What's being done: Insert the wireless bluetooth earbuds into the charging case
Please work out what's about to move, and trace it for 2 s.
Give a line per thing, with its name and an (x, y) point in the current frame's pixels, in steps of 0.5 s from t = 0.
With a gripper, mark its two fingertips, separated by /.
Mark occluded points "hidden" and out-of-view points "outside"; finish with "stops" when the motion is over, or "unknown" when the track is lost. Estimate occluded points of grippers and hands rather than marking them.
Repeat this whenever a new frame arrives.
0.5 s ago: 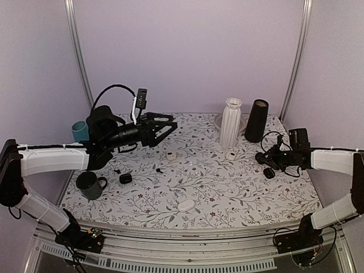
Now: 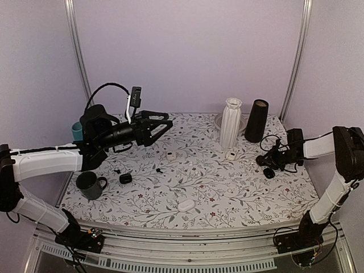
robot's left gripper: (168, 116)/(171, 123) (167, 117)/(172, 124) (167, 118)/(172, 124) (162, 122)/(170, 129) (148, 121)/(163, 129)
robot's right gripper: (261, 159)/(264, 162) (264, 158)/(270, 164) (266, 151)/(278, 162) (257, 136)/(271, 142) (244, 121)/(258, 124)

